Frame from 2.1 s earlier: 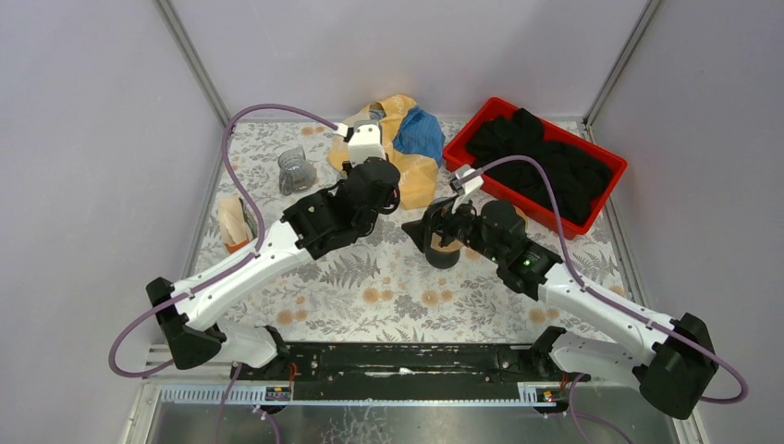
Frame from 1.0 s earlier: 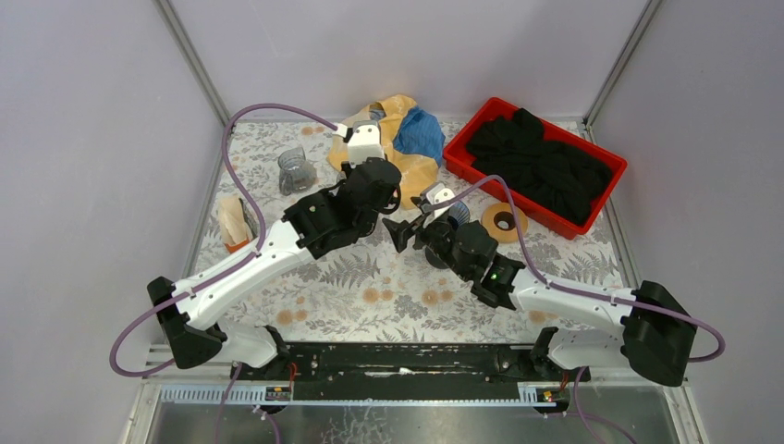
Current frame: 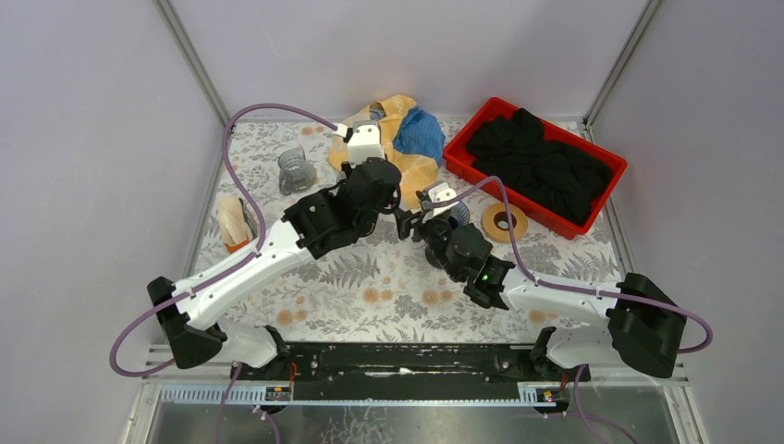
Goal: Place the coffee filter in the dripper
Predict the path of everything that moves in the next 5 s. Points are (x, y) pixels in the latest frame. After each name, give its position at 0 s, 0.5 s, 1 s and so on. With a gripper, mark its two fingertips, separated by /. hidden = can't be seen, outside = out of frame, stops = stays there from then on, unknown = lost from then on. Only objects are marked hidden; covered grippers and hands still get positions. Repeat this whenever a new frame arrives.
white paper coffee filter: hidden hidden hidden hidden hidden (396, 196) (396, 178) (404, 173) hidden (439, 212) (440, 215)
robot's left gripper: (381, 176)/(381, 176) (382, 177)/(382, 177) (382, 177)/(382, 177) (383, 177)/(383, 177) (383, 178)/(383, 178) (363, 180)/(387, 178) (342, 183)/(384, 180) (356, 187)/(395, 187) (374, 194)/(411, 195) (385, 199)/(421, 199) (394, 204)/(427, 202)
robot's right gripper: (392, 204)/(417, 191) (386, 206)/(414, 192) (391, 202)/(418, 189) (392, 199)/(414, 189) (396, 195)/(403, 191) (400, 191)/(400, 191) (401, 191)/(401, 191) (418, 190)/(418, 190) (445, 200)/(445, 200) (454, 208)/(454, 208) (449, 213)/(449, 213)

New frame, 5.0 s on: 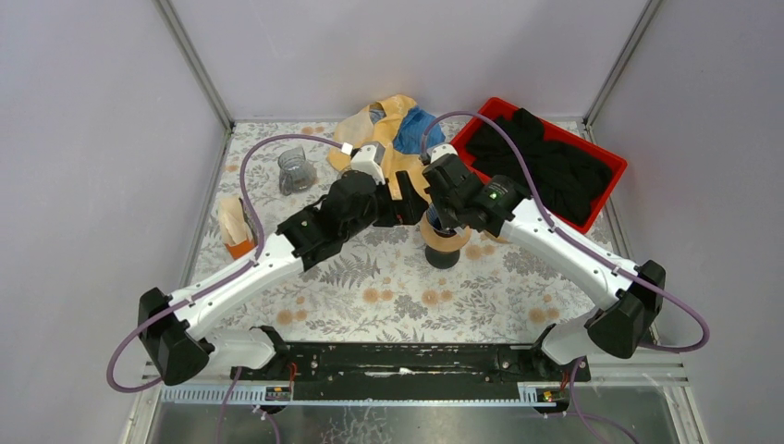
robot's left gripper: (393, 203)/(427, 202) (402, 208)/(435, 206) (406, 210)/(439, 208) (408, 208)/(441, 207) (405, 210)/(436, 211) (407, 208)/(437, 211) (405, 211)/(435, 215) stops
robot's right gripper: (449, 213)/(449, 213) (450, 216)/(450, 216) (447, 215)/(447, 215) (451, 215)/(451, 215) (457, 211)/(460, 210) (459, 210)/(472, 206) (461, 210)/(486, 205) (459, 211)/(485, 207) stops

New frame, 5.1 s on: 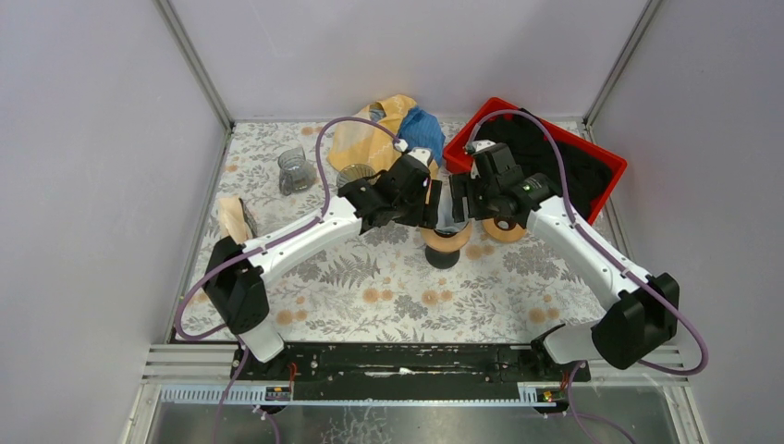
robot's right gripper: (454, 214)/(484, 209) (457, 218)/(486, 215) (456, 218)/(485, 215) (457, 218)/(486, 215) (456, 220)/(485, 217) (452, 222)/(482, 218) (446, 222)/(477, 218) (441, 215)/(472, 213) (442, 219)/(473, 217) (445, 226)/(476, 223) (447, 227)/(478, 225)

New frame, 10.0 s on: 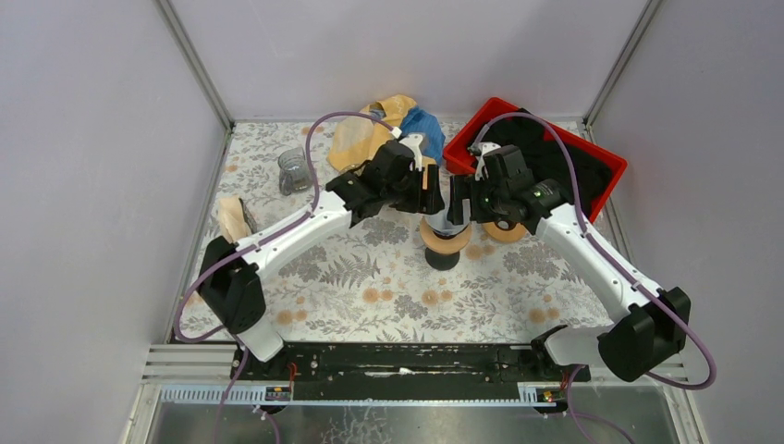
glass pitcher: (295, 170) (295, 170) (295, 170) (295, 170) (295, 170) (295, 170) (298, 171) (295, 167) (305, 178) (341, 215) (372, 250)
robot's left gripper: (419, 201)/(445, 204) (411, 204)/(438, 207) (377, 199)/(405, 199) (322, 192)/(351, 183) (289, 180)/(314, 165) (271, 162)/(290, 149) (277, 168)/(282, 166) (273, 167)/(276, 166) (281, 173)/(284, 172) (330, 203)/(333, 203) (361, 242)/(364, 243)
robot's right gripper: (449, 216)/(481, 212) (453, 211)/(486, 208) (468, 199)/(503, 196) (487, 210)/(524, 209) (505, 212)/(544, 215) stops

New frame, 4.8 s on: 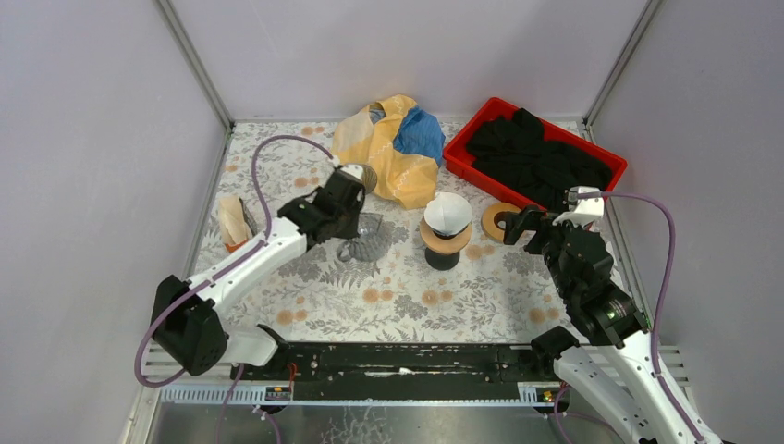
glass pitcher: (364, 238) (381, 262) (384, 266) (384, 268) (381, 264) stops
robot's left gripper: (351, 227)/(354, 228) (369, 251)/(371, 252) (374, 255)/(376, 257) (363, 247)/(379, 253) (352, 240)/(375, 246) (347, 233)/(377, 238) (313, 216)/(350, 219) (298, 219)/(337, 220) (293, 218)/(332, 219) (298, 219)/(336, 220) (306, 223)/(342, 225)
robot's right gripper: (507, 212)/(546, 216) (502, 214)/(540, 217) (495, 219)/(532, 223) (491, 221)/(527, 226) (491, 223)/(527, 229) (495, 223)/(531, 231) (507, 219)/(540, 233) (512, 224)/(539, 238) (510, 225)/(532, 237) (512, 228)/(526, 236) (519, 224)/(534, 232)

